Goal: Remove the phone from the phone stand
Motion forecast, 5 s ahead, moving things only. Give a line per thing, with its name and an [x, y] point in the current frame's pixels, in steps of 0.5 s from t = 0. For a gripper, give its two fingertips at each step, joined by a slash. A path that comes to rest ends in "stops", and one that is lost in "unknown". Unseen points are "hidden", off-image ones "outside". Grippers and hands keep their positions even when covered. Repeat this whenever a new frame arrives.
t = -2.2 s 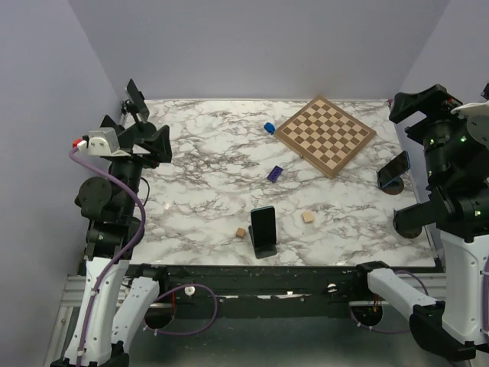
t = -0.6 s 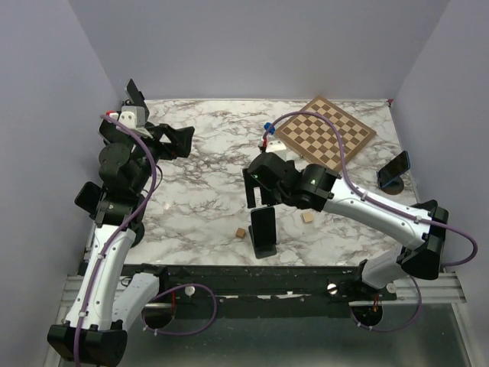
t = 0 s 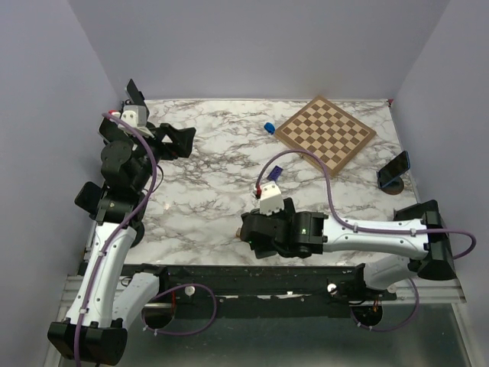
black phone with teal edge: [264, 226] [264, 226] [264, 226] [264, 226] [264, 224] [264, 222] [265, 189] [257, 153] [252, 140] [256, 152] [255, 155]
robot's right gripper: [254, 230]/[282, 221] [252, 227]/[278, 219] [250, 225]/[276, 218] [251, 225]/[276, 219] [252, 226]/[274, 221] [253, 222]/[275, 216] [251, 197]/[275, 190] [242, 144]/[266, 141] [241, 137]/[260, 137] [246, 152]/[264, 153] [246, 154]/[263, 156]

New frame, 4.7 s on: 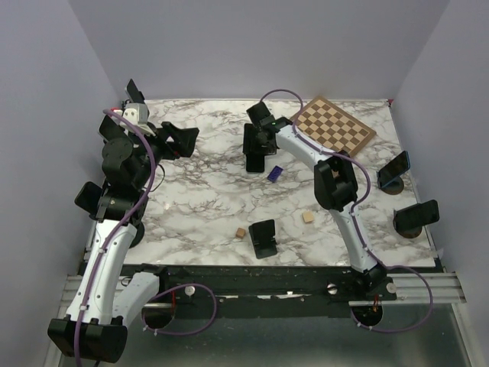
robot's left gripper: [172, 127]/[196, 127] [172, 127]/[195, 127] [171, 128]/[195, 128] [174, 130]/[197, 128] [182, 130]/[204, 128] [195, 122]/[218, 125] [201, 131]/[223, 139] [211, 136]/[232, 152] [210, 138]/[233, 158] stops
robot's right gripper: [246, 154]/[263, 155] [246, 154]/[264, 156] [244, 152]/[264, 155] [256, 148]/[279, 150] [293, 153]/[319, 158] [335, 147]/[360, 159] [367, 115]/[394, 127] [403, 139]/[431, 151] [403, 148]/[425, 160] [402, 159]/[411, 164] [402, 159]/[407, 161]

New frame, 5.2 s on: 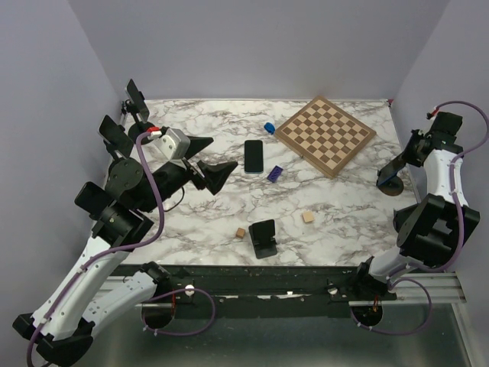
black phone with blue edge: [393, 168] [397, 164] [345, 162] [282, 173] [253, 185] [254, 180] [256, 177] [254, 176] [245, 170] [225, 146] [229, 151]
robot's left gripper: [214, 139]/[236, 160] [213, 139]/[237, 160] [223, 142]/[245, 162] [241, 151]/[259, 170] [241, 156]/[257, 180] [250, 160]/[265, 184] [250, 165]/[264, 186] [249, 165]/[262, 184] [240, 164]/[257, 177] [218, 145]/[236, 145] [220, 155]/[238, 153]
robot's right gripper: [403, 160]/[405, 160] [405, 152]/[407, 153] [372, 141]/[373, 142] [281, 159]/[282, 159] [257, 171]/[258, 171] [261, 164]/[262, 164] [260, 164]/[261, 164] [258, 163]/[264, 164] [285, 147]/[309, 153] [310, 156]/[336, 162] [308, 164]/[334, 170]

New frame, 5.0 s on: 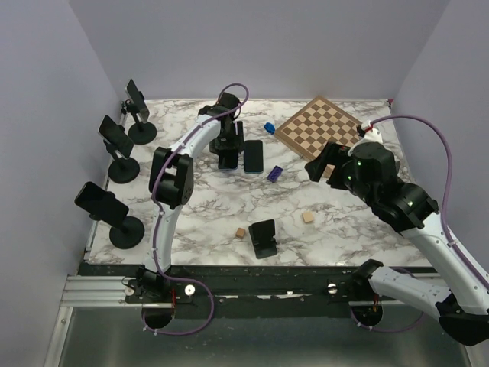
robot's left gripper: [220, 154]/[238, 153] [221, 155]/[239, 153] [223, 155]/[241, 152] [223, 155]/[240, 152] [221, 155]/[241, 151] [220, 157]/[240, 153] [204, 132]/[229, 128] [199, 141]/[225, 145] [201, 138]/[228, 146] [207, 141]/[233, 152] [208, 141]/[234, 153]
robot's right gripper: [308, 164]/[334, 170] [309, 163]/[335, 169] [310, 163]/[336, 169] [313, 163]/[339, 169] [314, 164]/[339, 170] [314, 164]/[339, 170] [296, 173]/[322, 178] [308, 169]/[334, 175] [403, 163]/[422, 185] [441, 189]/[451, 216] [429, 190]/[440, 217]

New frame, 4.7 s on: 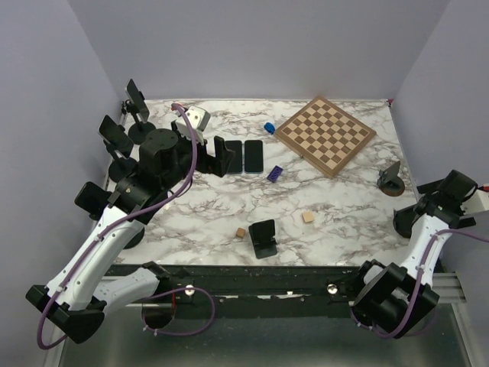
all-black phone: [416, 215] [416, 215] [416, 215] [416, 215] [416, 215] [416, 215] [419, 212] [425, 207] [428, 202] [362, 186] [280, 167]
dark phone stand with round wooden base: [408, 222] [408, 222] [408, 222] [408, 222] [408, 222] [408, 222] [408, 221] [411, 220] [414, 220] [417, 218] [419, 217]
robot's left gripper: [207, 141]/[233, 152] [209, 142]/[235, 153] [213, 144]/[238, 156] [215, 145]/[240, 157] [217, 146]/[241, 157] [217, 146]/[242, 158] [218, 146]/[242, 158] [218, 146]/[242, 158] [219, 146]/[243, 158] [219, 146]/[243, 158] [227, 148]/[250, 161]
robot's right gripper: [431, 194]/[441, 221] [426, 193]/[437, 219] [423, 198]/[433, 225] [423, 200]/[433, 227] [426, 205]/[431, 232] [426, 206]/[430, 232] [425, 207]/[428, 224] [432, 209]/[432, 211] [435, 201]/[436, 204] [391, 163]/[393, 164] [287, 162]/[288, 162]

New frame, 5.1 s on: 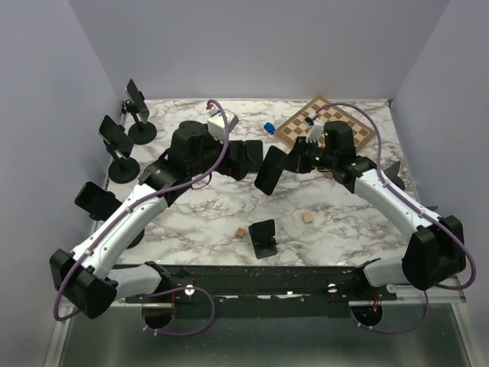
all-black phone: [270, 170] [251, 165] [244, 167] [241, 171] [239, 171] [221, 166] [210, 146] [208, 147] [209, 151] [212, 157] [212, 160]
robot's left gripper: [233, 151]/[254, 164] [242, 162]/[262, 172] [238, 162]/[259, 173] [237, 165]/[255, 174] [235, 165]/[252, 175] [216, 165]/[235, 169] [200, 141]/[218, 139] [200, 149]/[217, 147] [201, 152]/[218, 149] stops
robot's right gripper: [279, 164]/[280, 164] [260, 160]/[261, 160] [253, 162]/[254, 162] [249, 165]/[250, 165] [248, 157]/[262, 161] [289, 154]/[313, 162] [301, 169]/[325, 174] stops

